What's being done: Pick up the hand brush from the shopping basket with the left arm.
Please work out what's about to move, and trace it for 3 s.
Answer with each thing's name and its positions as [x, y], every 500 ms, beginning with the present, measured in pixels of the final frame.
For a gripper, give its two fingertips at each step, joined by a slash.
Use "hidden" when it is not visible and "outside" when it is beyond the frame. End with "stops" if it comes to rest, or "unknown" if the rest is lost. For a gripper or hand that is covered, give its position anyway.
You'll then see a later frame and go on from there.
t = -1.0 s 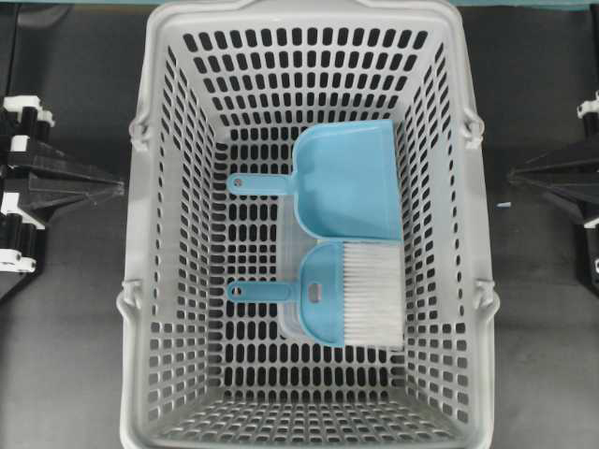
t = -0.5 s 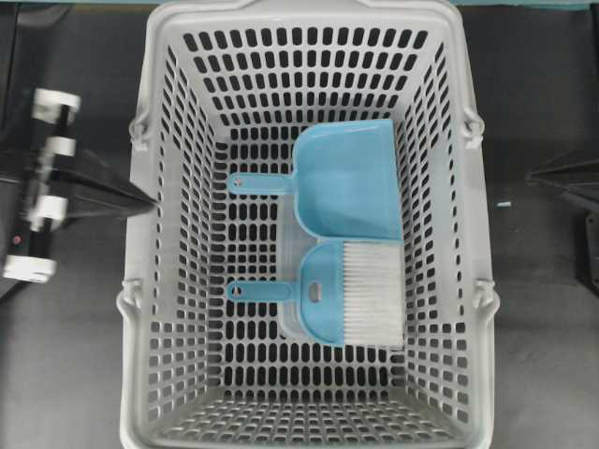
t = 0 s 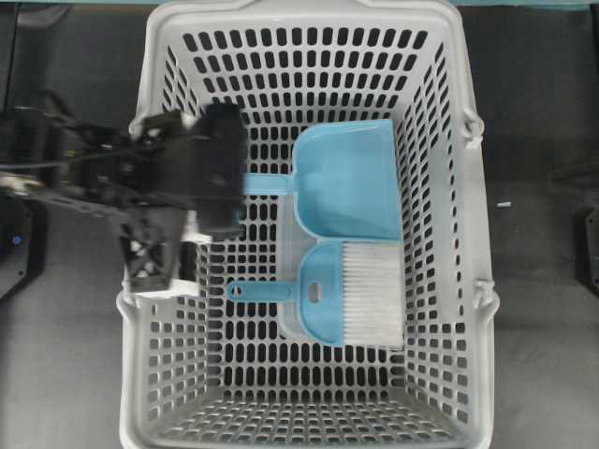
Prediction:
blue hand brush: [334, 293] [334, 293] [334, 293] [334, 293] [334, 293] [335, 296] [347, 264]
robot's left gripper: [243, 230]/[243, 237] [271, 233]/[269, 291] [275, 260]/[273, 327] [263, 268]/[260, 331] [265, 282]/[264, 316] [268, 291]/[267, 312] [262, 257]/[260, 285]
robot's right gripper: [572, 206]/[569, 174] [585, 232]/[575, 148] [590, 232]/[580, 148] [588, 233]/[578, 150] [588, 234]/[577, 151] [584, 235]/[574, 154] [583, 236]/[573, 155]

